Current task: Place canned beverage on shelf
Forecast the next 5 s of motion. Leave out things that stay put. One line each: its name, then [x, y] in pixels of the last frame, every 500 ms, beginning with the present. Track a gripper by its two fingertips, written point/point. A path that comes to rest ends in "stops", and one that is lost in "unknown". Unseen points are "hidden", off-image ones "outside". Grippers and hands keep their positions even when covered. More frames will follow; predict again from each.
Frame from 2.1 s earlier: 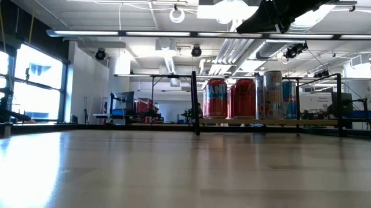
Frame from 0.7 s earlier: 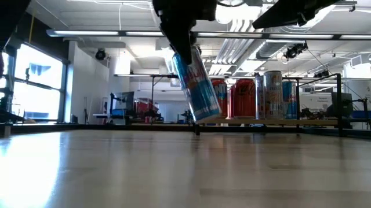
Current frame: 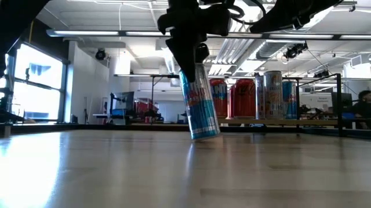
blue and silver Red Bull can: [199, 102] [203, 103] [207, 103] [209, 103] [209, 103] [209, 103] [207, 102] [207, 102] [208, 103] [208, 103] [214, 99]
robot's left gripper: [196, 87]/[190, 84] [197, 88]/[189, 84] [195, 88]/[187, 83] [195, 52]/[192, 42] [175, 54]/[169, 43] [163, 54]/[156, 42] [163, 54]/[156, 40] [163, 54]/[156, 40] [163, 54]/[156, 40] [162, 53]/[154, 37] [162, 53]/[154, 37]
robot's right gripper: [252, 31]/[252, 31] [253, 33]/[253, 33] [253, 34]/[253, 34] [254, 36]/[254, 36] [251, 47]/[252, 47] [217, 53]/[220, 59] [202, 61]/[204, 68] [203, 59]/[204, 64] [212, 53]/[211, 63] [208, 63]/[209, 71] [207, 65]/[208, 72]

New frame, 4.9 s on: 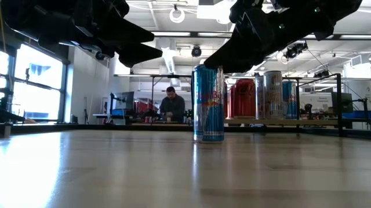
blue and silver Red Bull can: [209, 103] [235, 84] [261, 65] [286, 64] [311, 68] [304, 68] [297, 69] [292, 72] [297, 86] [301, 97] [300, 97]
robot's left gripper: [162, 53]/[154, 37] [162, 53]/[153, 38] [162, 54]/[153, 39] [162, 54]/[153, 39] [162, 54]/[153, 39] [160, 50]/[149, 33] [163, 46]/[152, 31] [172, 28]/[166, 13] [178, 20]/[175, 5] stops
robot's right gripper: [207, 65]/[208, 72] [202, 70]/[203, 76] [248, 36]/[244, 41] [290, 34]/[290, 35] [306, 46]/[308, 46] [302, 41]/[303, 41] [300, 43]/[302, 44] [284, 52]/[292, 53] [293, 73]/[304, 73] [290, 78]/[304, 79] [287, 57]/[300, 58]

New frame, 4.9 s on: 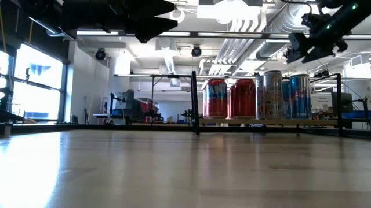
robot's left gripper: [178, 22]/[174, 7] [178, 22]/[174, 7] [178, 23]/[174, 7] [178, 23]/[174, 7] [178, 23]/[174, 7] [178, 23]/[174, 7] [177, 36]/[170, 21] [166, 42]/[161, 31] [149, 39]/[149, 39] [129, 45]/[129, 45] [116, 46]/[116, 46]
robot's right gripper: [288, 63]/[302, 63] [293, 72]/[294, 72] [302, 85]/[302, 85] [309, 86]/[309, 86] [308, 84]/[308, 84] [305, 84]/[305, 84] [277, 66]/[277, 66] [265, 61]/[265, 61] [268, 54]/[268, 54] [267, 48]/[267, 48] [267, 40]/[267, 40]

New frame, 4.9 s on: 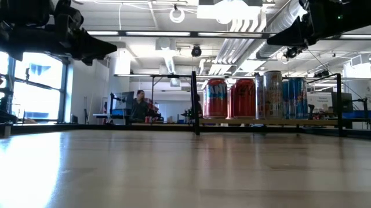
robot's left gripper: [118, 48]/[118, 48] [113, 44]/[113, 44] [111, 45]/[111, 45] [102, 45]/[102, 45] [102, 52]/[102, 52] [103, 63]/[103, 63] stops
robot's right gripper: [268, 42]/[268, 42] [267, 50]/[267, 50] [281, 57]/[281, 57] [282, 59]/[282, 59] [281, 64]/[281, 64] [280, 69]/[280, 69] stops

